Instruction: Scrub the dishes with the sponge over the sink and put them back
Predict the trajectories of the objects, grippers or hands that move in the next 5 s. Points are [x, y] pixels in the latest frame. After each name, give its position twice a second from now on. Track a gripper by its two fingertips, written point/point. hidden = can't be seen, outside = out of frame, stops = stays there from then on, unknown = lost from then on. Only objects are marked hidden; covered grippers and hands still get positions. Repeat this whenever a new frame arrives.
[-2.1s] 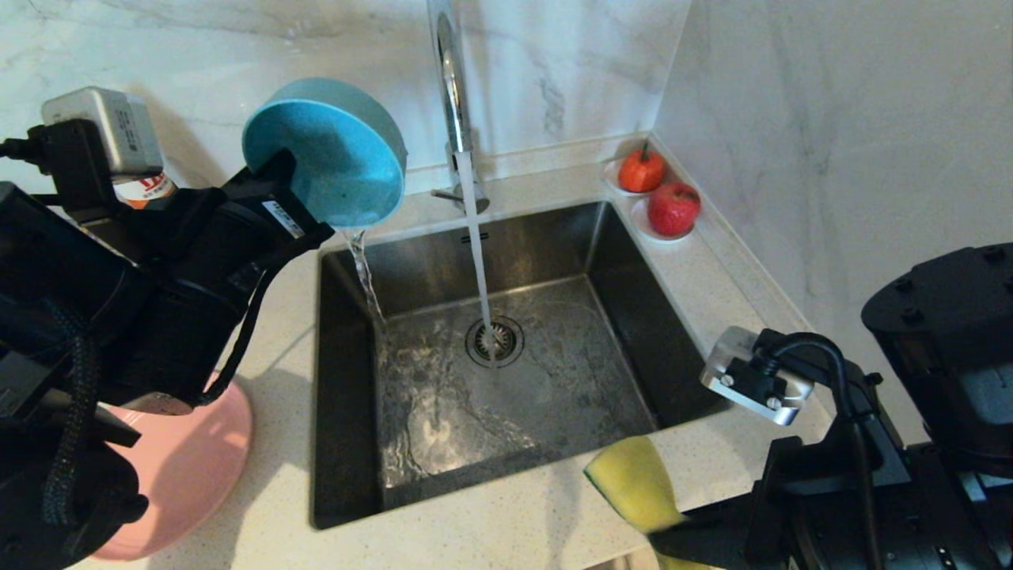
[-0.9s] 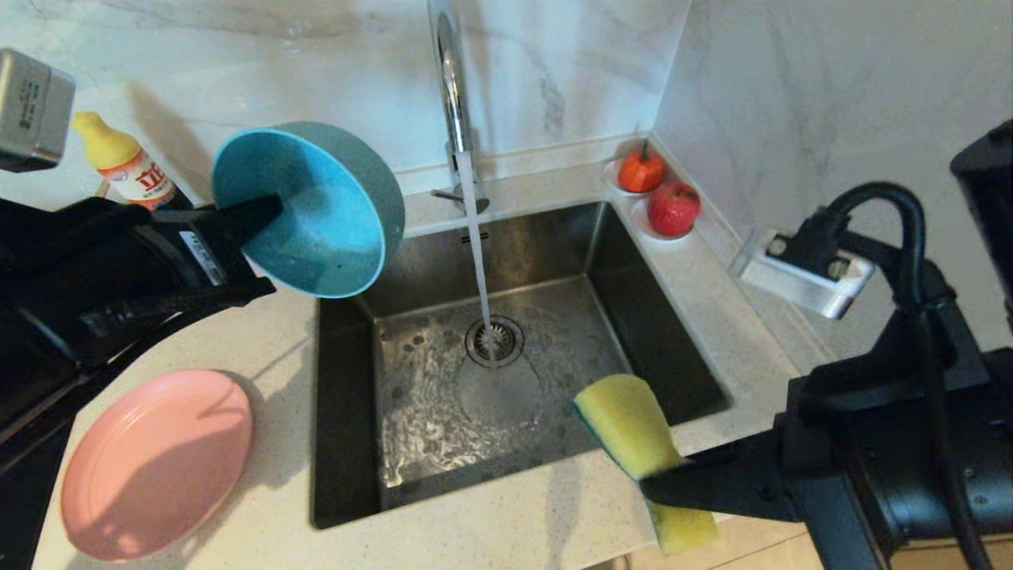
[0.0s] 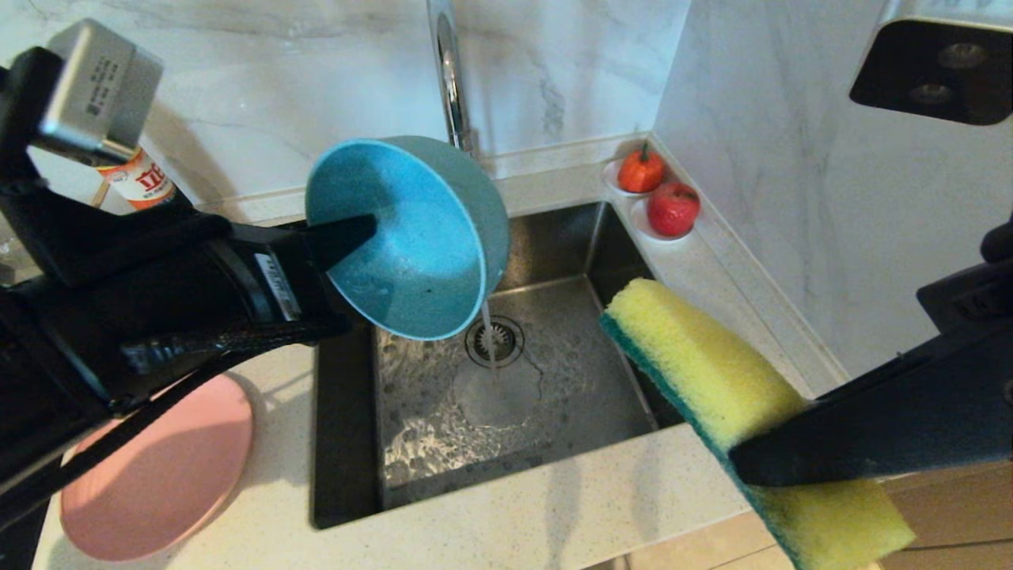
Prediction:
blue bowl: [407, 236] [473, 225] [487, 248] [492, 268] [486, 290] [490, 303] [485, 282] [483, 263] [485, 267] [478, 280] [476, 268]
yellow and green sponge: [753, 434] [675, 436] [600, 422] [541, 397] [528, 350] [529, 323] [531, 334] [527, 350] [514, 349] [516, 304] [516, 328]
robot's left gripper: [365, 217]/[367, 218] [425, 220]/[428, 220] [451, 239]/[454, 239] [436, 246]/[438, 246] [436, 279]/[438, 280] [443, 293]/[446, 293] [440, 291]/[443, 291] [431, 247]/[433, 247] [434, 255]/[437, 255] [427, 275]/[430, 275] [427, 265]/[429, 266]
robot's right gripper: [735, 458]/[735, 456] [659, 466]/[660, 465] [563, 447]/[565, 446] [523, 431]/[525, 431] [512, 360]/[514, 361] [521, 315]/[523, 316] [520, 303]/[522, 303] [522, 372]/[524, 373] [472, 381]/[475, 381] [509, 293]/[511, 294] [532, 318]/[534, 319]

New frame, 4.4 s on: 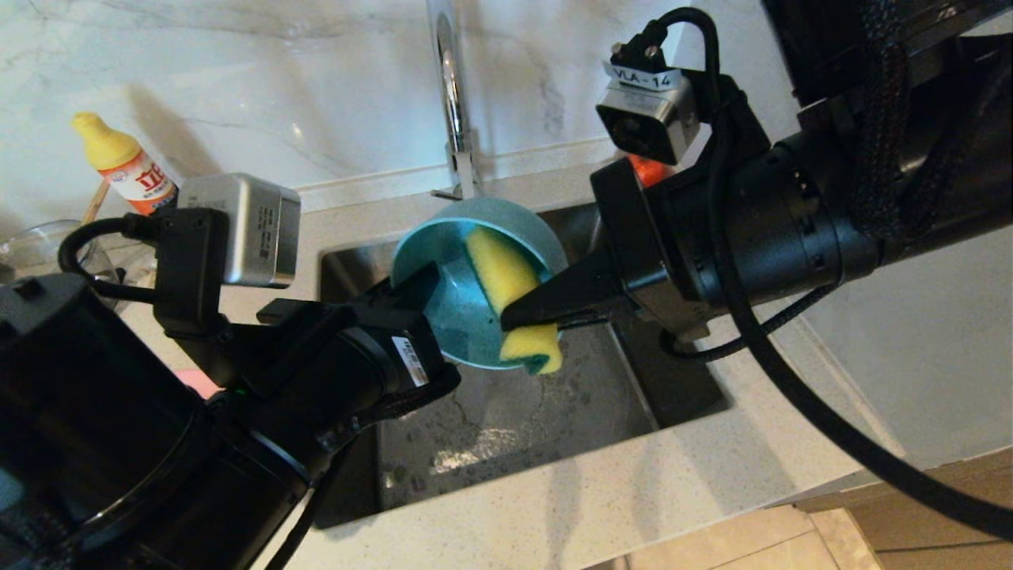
blue bowl: [478, 282] [477, 271] [475, 260] [470, 246] [461, 233] [456, 237] [453, 252] [451, 248] [449, 245] [449, 253] [454, 295]
yellow and green sponge: [516, 299] [516, 323] [516, 347] [504, 334] [499, 293] [500, 288] [500, 270] [504, 280] [491, 320] [510, 315] [598, 297]
robot's left gripper: [428, 267]/[430, 267] [427, 273]/[430, 273] [424, 249]/[427, 249] [424, 242]/[426, 242] [406, 221]/[409, 221] [399, 217]/[401, 218] [397, 241]/[400, 241] [394, 232]/[397, 232] [392, 219]/[395, 219] [392, 232]/[395, 233] [405, 268]/[408, 268]
robot's right gripper: [498, 313]/[500, 314] [530, 302]/[532, 303] [509, 362]/[511, 363] [473, 374]/[476, 375] [484, 307]/[486, 308] [484, 302]/[487, 303] [494, 258]/[496, 259] [502, 260]/[504, 261] [482, 351]/[484, 351] [480, 337]/[482, 338] [581, 319]/[583, 320]

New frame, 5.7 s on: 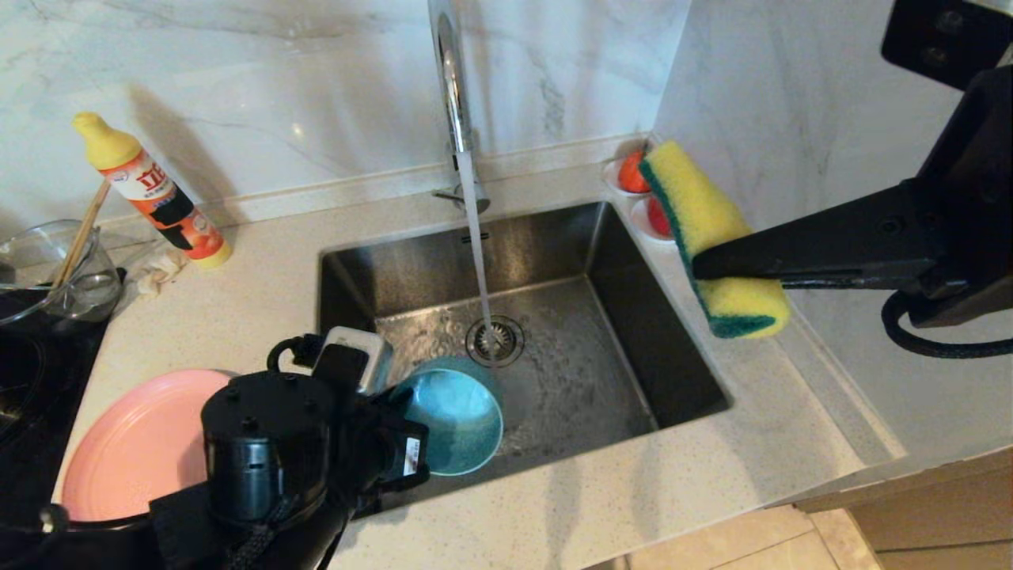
blue bowl: [446, 416] [439, 385] [450, 355] [461, 325] [464, 302] [464, 302] [459, 325] [459, 335] [467, 330] stops
yellow and green sponge: [712, 242] [706, 257] [701, 272] [697, 285] [701, 285] [707, 288] [713, 292] [714, 302] stops
robot's left gripper: [406, 391]/[408, 392] [402, 379]/[404, 379] [415, 357]/[417, 357] [431, 342]/[432, 341] [433, 316]/[435, 315] [440, 319]/[441, 318] [427, 351]/[428, 351] [430, 356]/[431, 355] [440, 349]/[441, 348] stops
robot's right gripper: [700, 252]/[701, 254] [698, 269]/[699, 270] [691, 275]/[692, 276] [687, 296]/[688, 297] [684, 297]/[685, 298] [699, 295]/[700, 296] [702, 304]/[703, 305] [704, 311]/[705, 312] [700, 327]/[701, 328] [697, 319]/[697, 320] [700, 315]/[701, 316]

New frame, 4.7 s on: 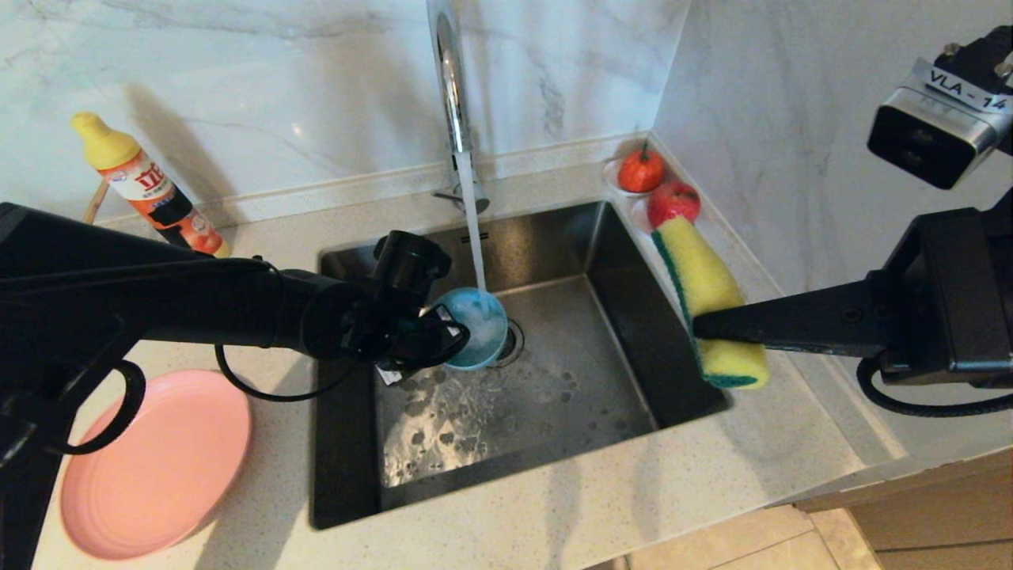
blue bowl: [469, 329] [465, 335] [449, 346] [390, 341] [371, 301] [352, 261] [330, 213] [292, 160] [251, 116] [281, 167] [318, 260]
yellow and green sponge: [709, 304] [709, 302] [713, 299] [729, 291] [724, 302] [718, 313] [710, 327] [701, 339] [696, 346] [707, 349] [722, 358]
robot's left gripper: [439, 351]/[440, 350] [436, 357]/[438, 356] [422, 369]/[423, 368] [351, 366]/[353, 365] [322, 303]/[324, 302] [307, 258]/[309, 258] [286, 209]/[289, 209] [250, 163]/[253, 162] [203, 117]/[206, 117] [225, 156]/[228, 156] [286, 268]/[288, 268]
robot's right gripper: [700, 317]/[700, 318] [701, 316]/[702, 317] [702, 312]/[703, 313] [720, 302]/[721, 303] [713, 318]/[714, 319] [708, 327]/[709, 328] [705, 338]/[705, 339] [694, 350]/[695, 350] [690, 358]/[691, 358] [696, 359]/[697, 359] [721, 363]/[722, 364]

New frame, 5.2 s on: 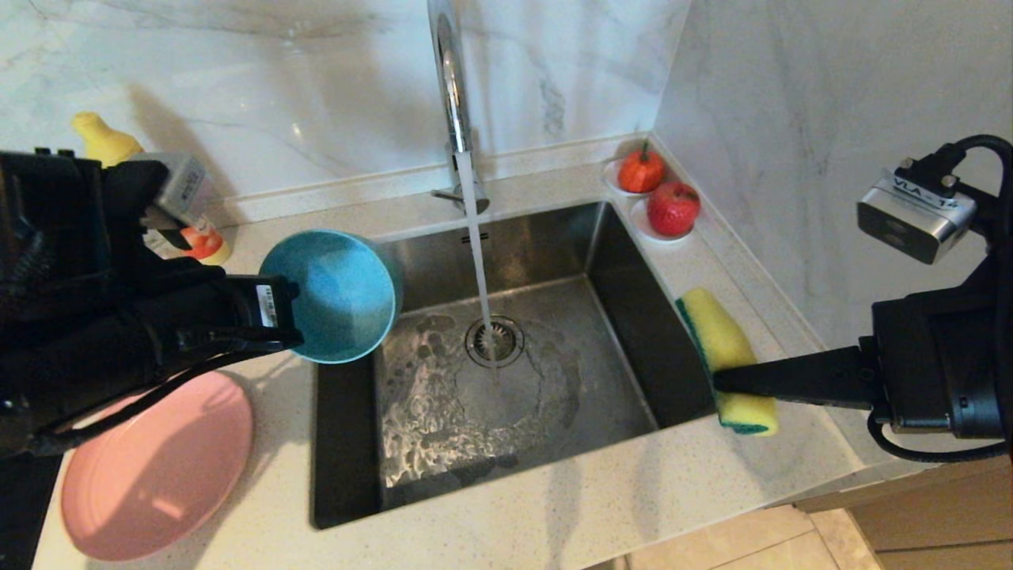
blue bowl: [328, 296] [247, 271] [196, 245] [144, 221] [61, 246] [0, 295] [0, 356] [0, 414] [0, 429] stops
yellow and green sponge: [727, 363] [737, 367] [736, 378] [734, 389] [729, 398] [723, 399] [722, 401] [720, 402] [715, 403] [708, 402] [706, 405]
robot's left gripper: [289, 286]/[292, 286] [209, 282]/[212, 282] [150, 242]/[152, 241] [108, 247]/[110, 246] [16, 274]/[18, 273] outside outside outside outside outside outside
robot's right gripper: [721, 374]/[722, 374] [730, 379]/[731, 380] [728, 392]/[729, 392] [728, 401]/[729, 401] [724, 409]/[725, 410] [718, 411]/[719, 411] [715, 410]/[716, 410] [715, 413]/[716, 414] [709, 411]/[710, 411] [705, 414]/[706, 414] [702, 416]/[703, 417]

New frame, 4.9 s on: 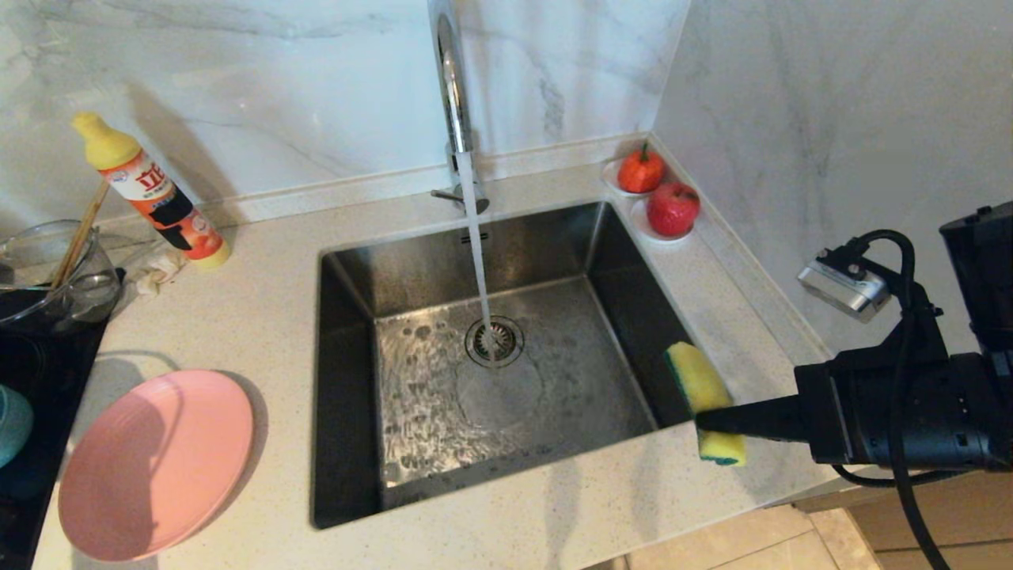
yellow and green sponge: [706, 404] [705, 409] [704, 415] [709, 412] [712, 411] [714, 414] [716, 417] stops
robot's left gripper: outside outside outside outside outside outside/[30, 413] outside/[75, 456] outside/[86, 470] [26, 512]/[117, 475] [27, 516]/[121, 477] [52, 507]/[142, 464]
robot's right gripper: [702, 416]/[703, 416] [701, 423]/[702, 423] [701, 426]/[702, 426] [707, 422]/[708, 422] [710, 422]/[711, 422] [711, 428]/[712, 428] [712, 429]/[713, 429] [713, 433]/[714, 434] stops

